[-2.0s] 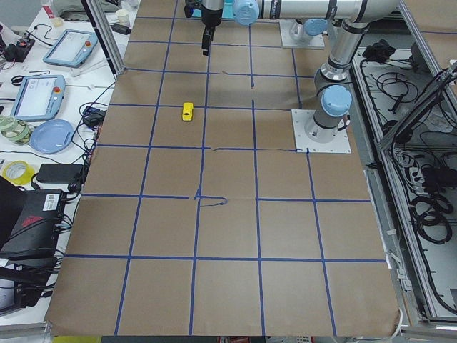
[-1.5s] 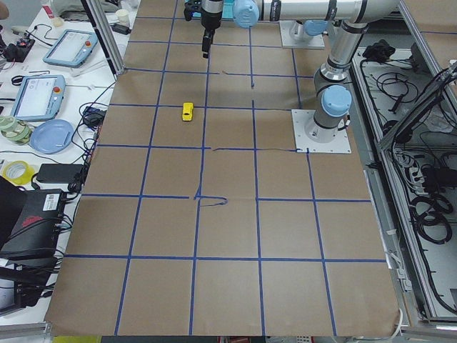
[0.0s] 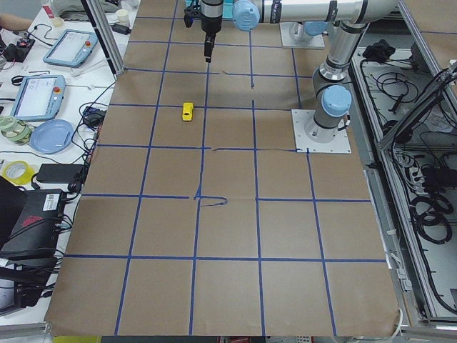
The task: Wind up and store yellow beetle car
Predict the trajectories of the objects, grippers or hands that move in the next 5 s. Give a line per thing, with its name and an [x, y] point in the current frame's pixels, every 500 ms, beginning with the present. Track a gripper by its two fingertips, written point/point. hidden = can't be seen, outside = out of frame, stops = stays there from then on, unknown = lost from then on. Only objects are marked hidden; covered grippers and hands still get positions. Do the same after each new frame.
robot's left gripper: [209, 61]/[212, 47] [209, 58]/[213, 45] [203, 62]/[211, 49] [193, 68]/[205, 58] [178, 85]/[196, 82] [175, 98]/[193, 100] [178, 103]/[196, 104] [179, 107]/[197, 105] [180, 108]/[195, 107] [181, 109]/[195, 109] [183, 112]/[192, 112]

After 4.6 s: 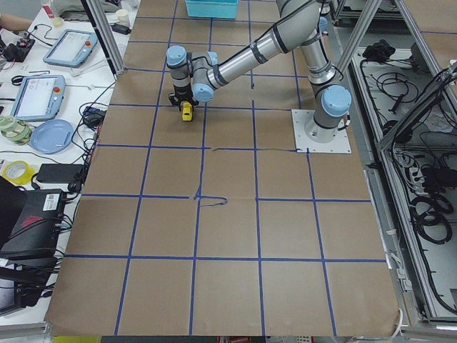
yellow beetle toy car: [187, 111] [186, 120] [184, 128] [183, 127] [186, 104] [188, 81] [190, 60] [190, 45] [189, 29] [190, 21] [191, 21]
robot's left gripper: [182, 110]/[194, 109] [183, 114]/[191, 114] [180, 125]/[189, 125] [179, 136]/[188, 136] [175, 137]/[190, 137] [171, 124]/[190, 124] [176, 87]/[195, 82] [184, 62]/[199, 52] [194, 57]/[202, 43] [202, 54]/[206, 39] [206, 53]/[209, 38]

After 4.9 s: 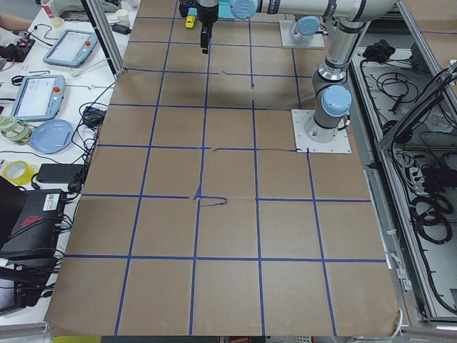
robot's right gripper: outside [201, 8]/[190, 2] [199, 16]/[186, 12] [200, 17]/[186, 14] [199, 21]/[186, 19] [195, 21]/[188, 20] [192, 13]/[185, 12] outside outside outside [224, 2]/[217, 1]

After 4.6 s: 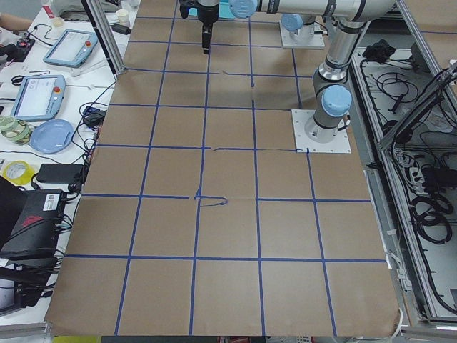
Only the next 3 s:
robot's right gripper: outside [224, 3]/[217, 2] outside outside outside outside outside

